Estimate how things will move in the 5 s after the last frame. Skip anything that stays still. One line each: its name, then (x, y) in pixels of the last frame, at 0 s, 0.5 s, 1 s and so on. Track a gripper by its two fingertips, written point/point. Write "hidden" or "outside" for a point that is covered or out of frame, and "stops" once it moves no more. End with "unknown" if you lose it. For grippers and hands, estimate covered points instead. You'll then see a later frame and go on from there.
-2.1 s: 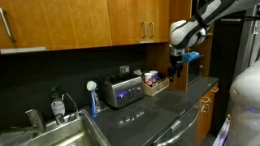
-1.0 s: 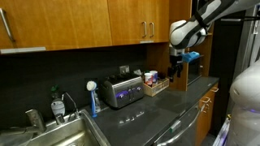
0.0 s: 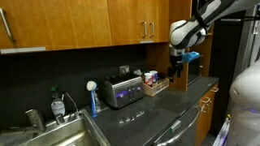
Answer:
gripper: (178, 77)/(172, 82) (178, 77)/(172, 82) (178, 77)/(172, 82) (178, 77)/(172, 82) (178, 77)/(172, 82) (178, 78)/(172, 82) (177, 78)/(170, 82) (171, 76)/(162, 79) (171, 78)/(162, 81) (173, 78)/(164, 81) (168, 82)/(159, 84)

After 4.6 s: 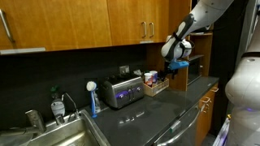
gripper: (172, 79)/(163, 81) (168, 82)/(159, 84) (167, 82)/(158, 84) (162, 79)/(153, 81) (158, 75)/(150, 77) (157, 74)/(149, 76) (155, 71)/(148, 73) (154, 72)/(146, 75) stops

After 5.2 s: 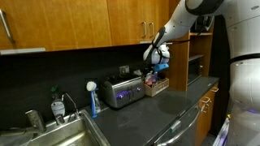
gripper: (153, 74)/(146, 77) (153, 75)/(146, 78) (154, 77)/(147, 80) (153, 78)/(147, 80) (152, 78)/(147, 80) (155, 76)/(148, 78) (157, 70)/(150, 73) (154, 68)/(147, 70) (152, 70)/(145, 72) (152, 69)/(145, 70) (153, 72)/(146, 73)

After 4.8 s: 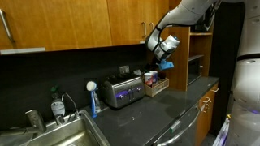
gripper: (153, 70)/(146, 72) (154, 74)/(147, 75) (156, 77)/(148, 78) (156, 77)/(149, 77) (156, 75)/(149, 75) (156, 78)/(149, 79) (156, 80)/(149, 81) (155, 80)/(148, 81) (154, 78)/(148, 81) (154, 77)/(147, 79) (152, 78)/(146, 79)

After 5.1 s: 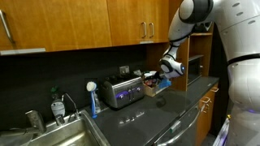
red and white canister: (149, 82) (149, 82) (148, 82) (148, 82) (148, 81) (151, 77) (153, 75) (154, 77) (155, 80) (155, 83) (152, 87)
gripper: (152, 78)/(145, 79) (151, 78)/(145, 79) (150, 80)/(144, 80) (149, 80)/(144, 80) (150, 79)/(144, 79) (151, 72)/(145, 73) (155, 70)/(149, 70) (158, 71)/(152, 71) (157, 78)/(150, 80) (155, 78)/(149, 79) (151, 82)/(145, 85)

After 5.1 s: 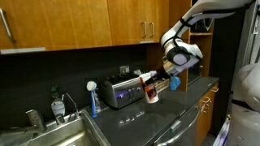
red and white canister: (149, 88) (144, 93) (140, 96) (132, 97) (125, 97) (122, 95) (124, 97) (131, 98) (134, 97) (137, 97) (139, 97)
gripper: (148, 84)/(143, 86) (141, 89)/(136, 93) (138, 91)/(134, 96) (130, 92)/(125, 96) (124, 92)/(118, 94) (121, 90)/(115, 91) (123, 92)/(117, 93) (130, 94)/(125, 96) (134, 92)/(128, 94) (136, 92)/(131, 93) (139, 93)/(134, 94)

